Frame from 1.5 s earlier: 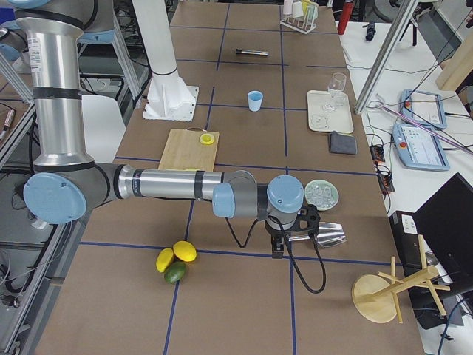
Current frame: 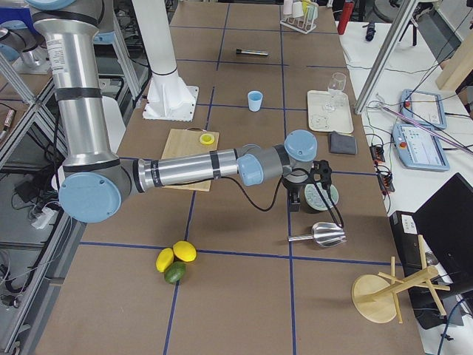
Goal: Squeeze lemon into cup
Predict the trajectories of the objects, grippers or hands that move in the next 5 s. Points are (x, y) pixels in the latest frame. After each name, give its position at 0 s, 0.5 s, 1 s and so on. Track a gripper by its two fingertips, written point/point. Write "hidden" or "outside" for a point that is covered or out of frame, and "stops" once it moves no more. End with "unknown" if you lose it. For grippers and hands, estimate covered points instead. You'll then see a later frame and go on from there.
robot's left gripper: outside outside (276, 1)/(273, 7) (276, 8)/(273, 14) stops
robot's right gripper: (290, 187)/(293, 211) (279, 146)/(279, 165) (258, 122)/(256, 139) (234, 116)/(231, 132) (216, 124)/(214, 139) (211, 128)/(210, 142) (211, 130)/(210, 144) (209, 130)/(207, 144) stops

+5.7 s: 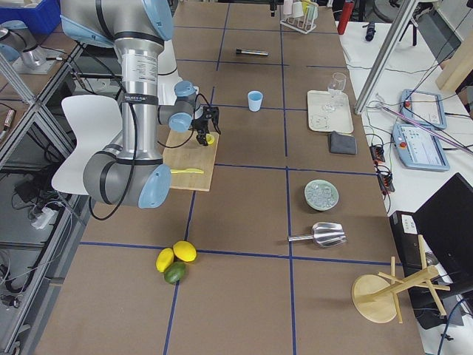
yellow lemon slice: (209, 139) (210, 139) (210, 138) (211, 137) (213, 133) (216, 127) (219, 120) (227, 111) (242, 98) (256, 84) (258, 86)
robot's right gripper: (207, 135)/(206, 145) (208, 135)/(206, 144) (208, 135)/(207, 144) (209, 133)/(208, 140) (210, 131)/(209, 138) (214, 128)/(213, 136) (217, 120)/(216, 128) (227, 103)/(225, 111) (246, 88)/(245, 95) (259, 81)/(257, 88) (260, 83)/(258, 91)

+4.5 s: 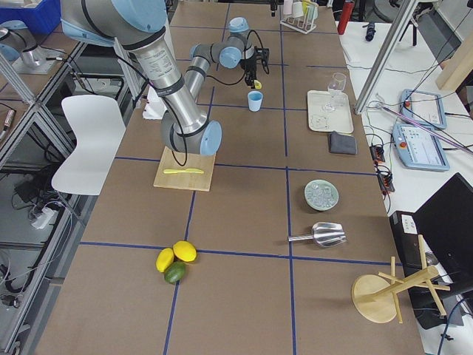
robot's left gripper: (275, 10)/(272, 16) (275, 10)/(273, 16) (275, 10)/(273, 16) (275, 10)/(273, 16) (276, 10)/(273, 16) (273, 18)/(272, 24) (265, 31)/(264, 37) (261, 38)/(260, 45) (259, 43)/(258, 51) (258, 47)/(257, 55) (258, 47)/(257, 55)
robot's right gripper: (259, 81)/(257, 88) (260, 83)/(258, 91) (258, 86)/(255, 93) (257, 85)/(255, 94) (257, 83)/(254, 94) (261, 92)/(260, 104) (273, 110)/(275, 123) (280, 127)/(285, 143) stops

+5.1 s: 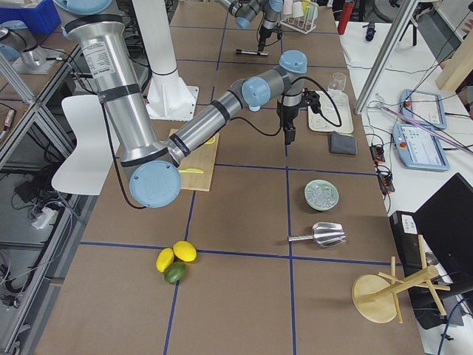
steel muddler with black tip: (252, 53) (252, 53) (252, 53) (253, 51) (259, 42) (268, 33) (273, 32) (274, 33) (271, 35) (272, 34) (274, 32)
robot's left gripper: (258, 47)/(257, 55) (257, 49)/(257, 55) (257, 51)/(257, 55) (257, 52)/(256, 54) (261, 44)/(261, 46) (277, 26)/(276, 28) (288, 13)/(288, 15) (277, 30)/(277, 31) (275, 29)/(276, 30) (278, 28)/(277, 29) (277, 22)/(277, 22)

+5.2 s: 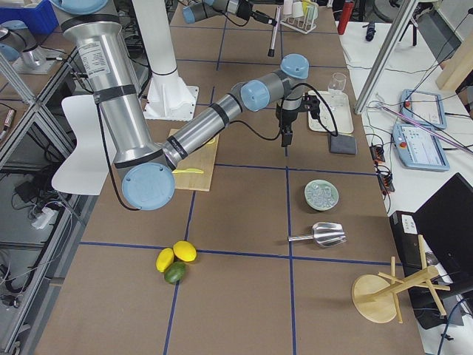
steel muddler with black tip: (274, 32) (272, 43) (269, 52) (266, 61) (264, 69) (263, 73) (262, 78) (261, 83) (260, 81) (260, 74) (259, 67)
robot's left gripper: (276, 23)/(276, 24) (276, 33)/(275, 35) (271, 45)/(270, 47) (268, 53)/(267, 56) (266, 61)/(264, 64) (265, 67)/(263, 69) (264, 70)/(262, 73) (262, 77)/(261, 80) (261, 79)/(260, 82) (260, 75)/(259, 78) (260, 63)/(258, 65)
robot's right gripper: (281, 127)/(284, 145) (280, 144)/(283, 163) (278, 167)/(282, 188) (278, 175)/(282, 197) stops

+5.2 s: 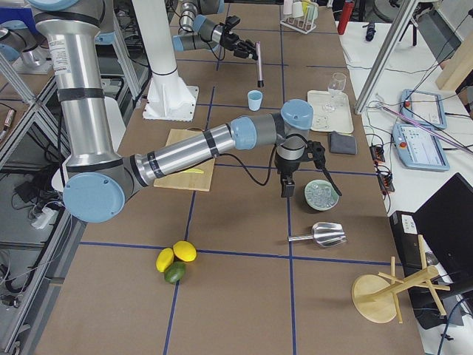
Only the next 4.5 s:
steel muddler with black tip: (259, 64) (267, 54) (276, 39) (286, 22) (279, 17) (266, 17) (261, 24) (257, 32) (255, 38) (254, 43)
robot's left gripper: (260, 57)/(257, 60) (265, 45)/(262, 47) (279, 35)/(275, 37) (293, 11)/(289, 13) (283, 6)/(281, 9) (272, 12)/(270, 15) (264, 19)/(264, 22) (263, 29)/(262, 32) (259, 39)/(258, 42) (260, 44)/(259, 47)
robot's right gripper: (280, 174)/(284, 196) (281, 172)/(286, 194) (283, 170)/(288, 191) (286, 167)/(291, 188) (287, 166)/(291, 187) (287, 166)/(291, 187) (285, 169)/(289, 190) stops

